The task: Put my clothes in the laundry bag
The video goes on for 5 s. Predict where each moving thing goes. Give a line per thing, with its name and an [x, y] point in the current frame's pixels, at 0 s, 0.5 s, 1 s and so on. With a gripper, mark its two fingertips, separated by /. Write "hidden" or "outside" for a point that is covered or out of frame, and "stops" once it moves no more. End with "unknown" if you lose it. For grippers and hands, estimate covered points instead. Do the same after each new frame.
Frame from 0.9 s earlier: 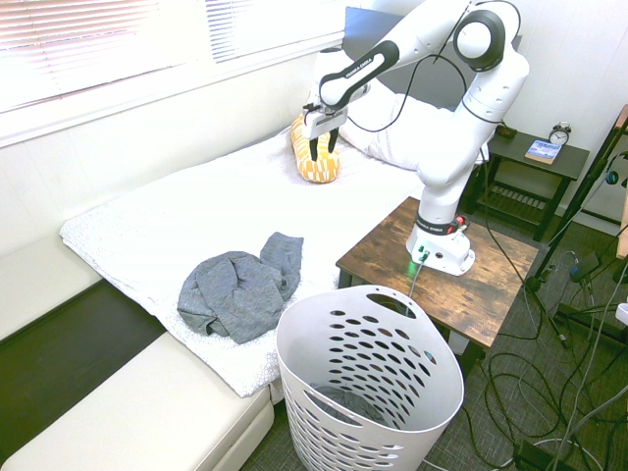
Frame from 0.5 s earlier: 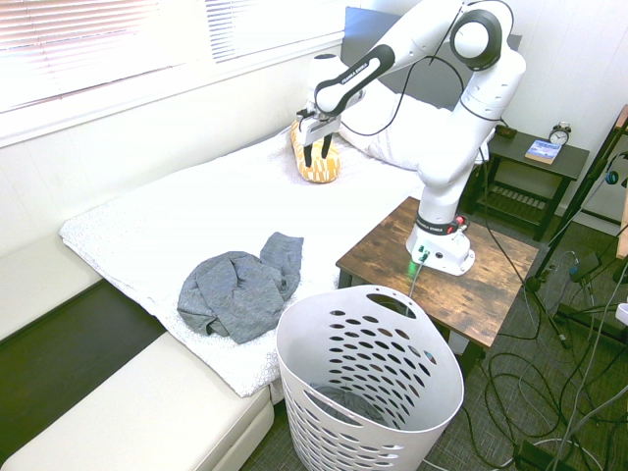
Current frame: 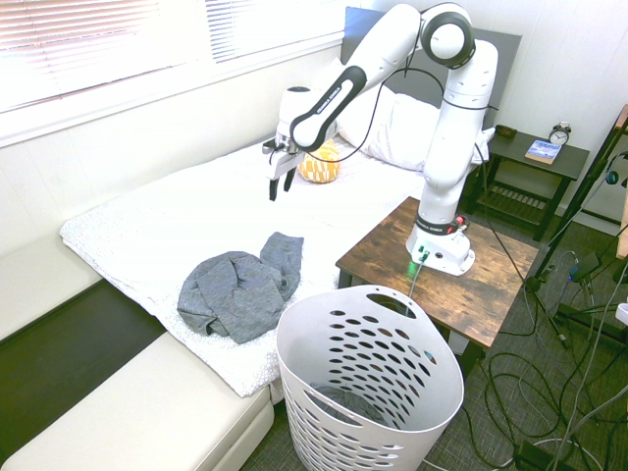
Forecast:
grey shirt: [242, 288] [242, 288] [242, 288] [242, 288] [243, 286] [243, 286] [243, 285] [240, 282] [228, 262] [258, 215] [326, 279]
robot gripper: [272, 200]/[286, 191] [261, 256]/[273, 245] [262, 290]/[272, 278] [265, 296]/[273, 284] [267, 295]/[272, 287] [268, 293]/[271, 289] [266, 290]/[269, 287] [252, 267]/[255, 263] [224, 222]/[227, 218] [263, 149]/[266, 144] [344, 216]/[344, 210]

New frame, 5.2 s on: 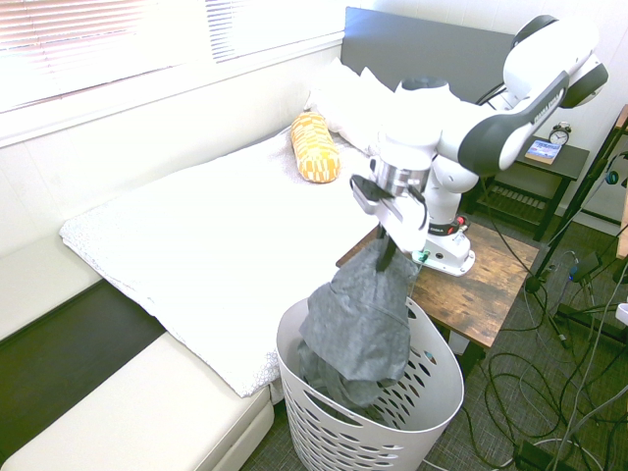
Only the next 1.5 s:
grey shirt: [357, 329] [389, 350] [361, 408] [361, 408]
robot gripper: [380, 272]/[378, 266] [397, 296]/[393, 287] [357, 274]/[353, 259] [295, 204]/[298, 194]

